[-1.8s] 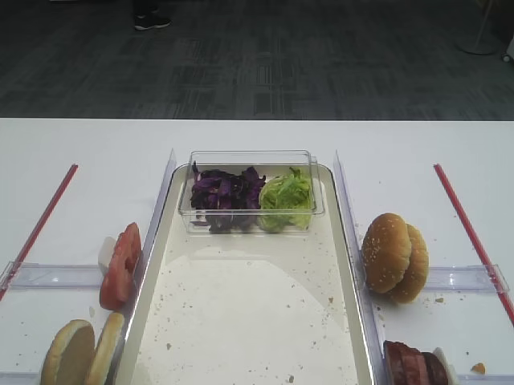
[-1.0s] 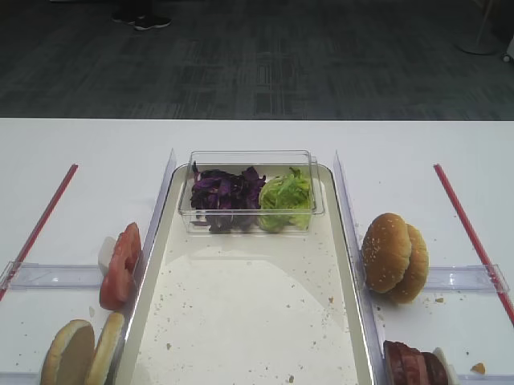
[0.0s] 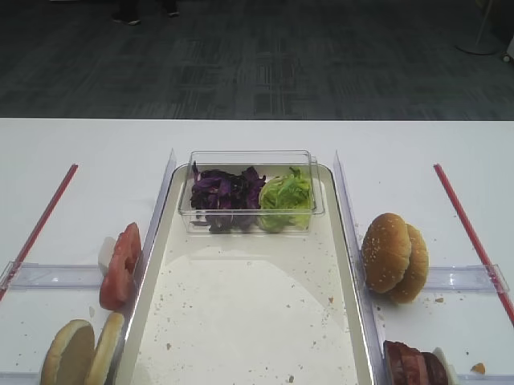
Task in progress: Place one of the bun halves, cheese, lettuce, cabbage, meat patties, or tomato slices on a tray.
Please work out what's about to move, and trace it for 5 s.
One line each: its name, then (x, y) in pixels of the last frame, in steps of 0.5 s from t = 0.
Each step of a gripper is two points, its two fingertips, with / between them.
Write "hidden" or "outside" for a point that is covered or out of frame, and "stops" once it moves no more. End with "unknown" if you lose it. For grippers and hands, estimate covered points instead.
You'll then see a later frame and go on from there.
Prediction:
robot's left gripper: outside outside outside outside outside outside (3, 328)/(61, 328) (66, 343)/(124, 345) (80, 351)/(135, 355) (74, 361)/(124, 366) (84, 356)/(106, 358)

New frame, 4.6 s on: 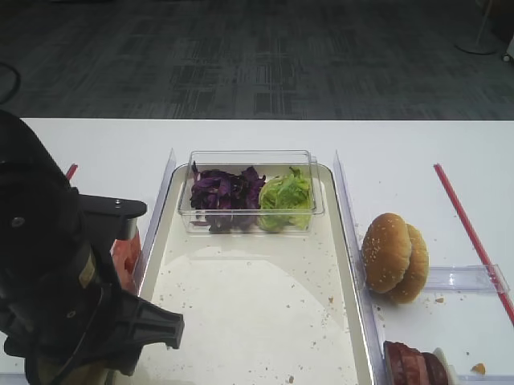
pale bun half: (104, 355) (100, 354) (97, 353) (93, 351) (120, 308) (147, 262) (187, 251) (232, 253) (252, 272) (250, 295) (253, 299)
robot's left gripper: (74, 358)/(122, 363) (86, 356)/(104, 358) (94, 354)/(96, 354) (89, 328)/(90, 329) (98, 270)/(99, 270) (128, 242)/(129, 242) (242, 236)/(243, 236) (269, 224)/(270, 224) (250, 263)/(250, 263) (240, 288)/(251, 285) (220, 299)/(254, 292)

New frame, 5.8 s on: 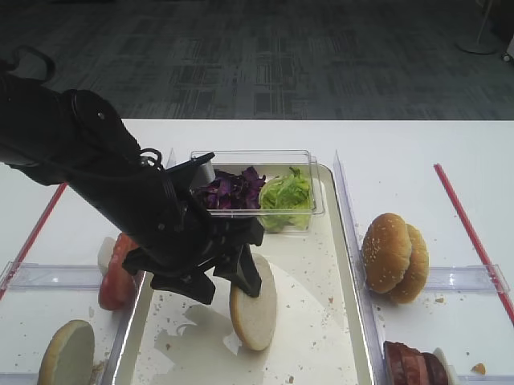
pale bun half: (253, 302) (250, 307) (247, 312) (243, 317) stops
robot's left gripper: (220, 299)/(254, 292) (217, 300)/(251, 293) (211, 301)/(245, 294) (208, 300)/(242, 294) (214, 273)/(248, 265) (220, 207)/(256, 197) (133, 225)/(171, 229) (81, 214)/(120, 219) outside outside outside

